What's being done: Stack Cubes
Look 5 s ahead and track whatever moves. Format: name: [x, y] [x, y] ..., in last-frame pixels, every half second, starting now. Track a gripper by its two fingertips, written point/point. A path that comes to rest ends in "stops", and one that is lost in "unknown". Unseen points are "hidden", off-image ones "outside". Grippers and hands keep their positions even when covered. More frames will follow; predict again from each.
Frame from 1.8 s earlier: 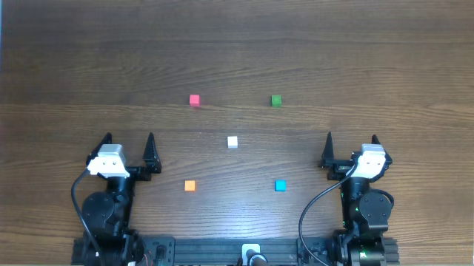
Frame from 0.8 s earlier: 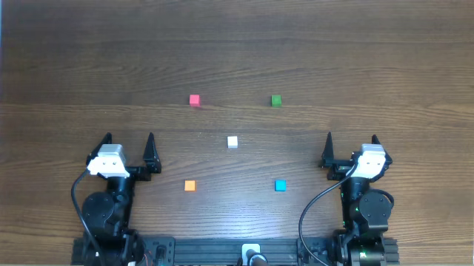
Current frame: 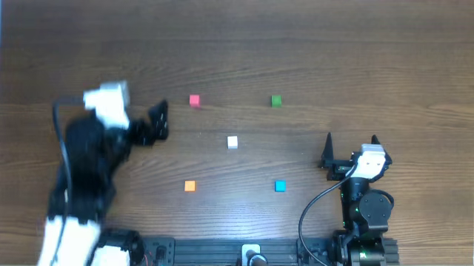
robot's left gripper: [128, 100]/[165, 100] [176, 77]/[209, 75] [183, 99]/[213, 97] [183, 101]/[209, 101] [190, 103]/[202, 103] [192, 102]/[199, 102] [222, 109]/[230, 109] [234, 130]/[242, 130] [229, 138]/[237, 137] stops

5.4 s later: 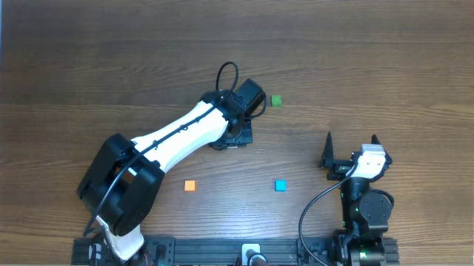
robot's left gripper: [231, 140]/[239, 139] [230, 139]/[238, 139] [230, 140]/[238, 139] [230, 140]/[237, 140] [223, 141]/[244, 139] [217, 137]/[251, 133] [186, 159]/[223, 155] [178, 181]/[211, 178] [180, 187]/[207, 185] [187, 187]/[200, 186] [190, 187]/[197, 186]

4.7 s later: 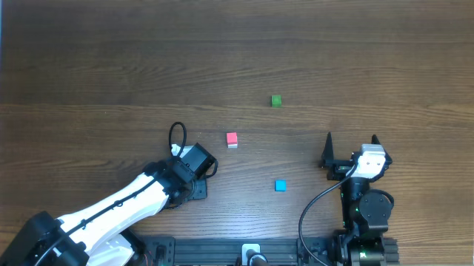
robot's left gripper: [189, 187]/[198, 186] [192, 179]/[200, 178] [223, 127]/[232, 126] [228, 133]/[236, 132] [230, 137]/[238, 137] [230, 137]/[238, 136] [230, 137]/[237, 136] [227, 137]/[239, 136] [221, 128]/[255, 124] [132, 48]/[170, 30] [78, 105]/[120, 97]

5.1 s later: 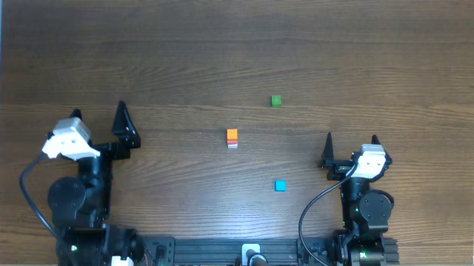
robot's left gripper: [79, 110]/[121, 104] [87, 124]/[132, 123] [103, 129]/[144, 131] [113, 133]/[152, 136] stops
robot's right gripper: [331, 134]/[371, 136] [331, 134]/[371, 136] [331, 134]/[371, 136] [331, 134]/[371, 136] [331, 134]/[371, 136] [331, 133]/[371, 135] [328, 129]/[374, 122] [306, 91]/[351, 77] [267, 78]/[302, 75] [260, 104]/[292, 104] [263, 95]/[295, 94]

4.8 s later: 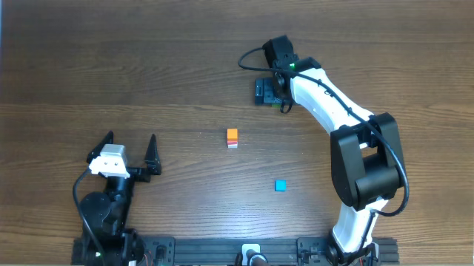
robot's right gripper: [263, 97]/[295, 97] [263, 99]/[294, 96] [263, 103]/[291, 100] [268, 104]/[287, 103] [272, 103]/[281, 103] [273, 102]/[279, 102] [271, 102]/[276, 101] [241, 120]/[246, 119] [229, 131]/[235, 130] stops

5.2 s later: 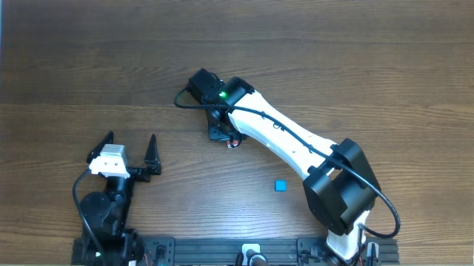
robot's right gripper: [230, 134]/[235, 133] [216, 134]/[250, 132] [219, 136]/[254, 132] [254, 169]/[292, 164] [261, 183]/[295, 182] [266, 185]/[293, 185] [270, 185]/[288, 184] [271, 185]/[286, 184] [274, 185]/[283, 184] [276, 185]/[282, 185] [261, 141]/[268, 141]

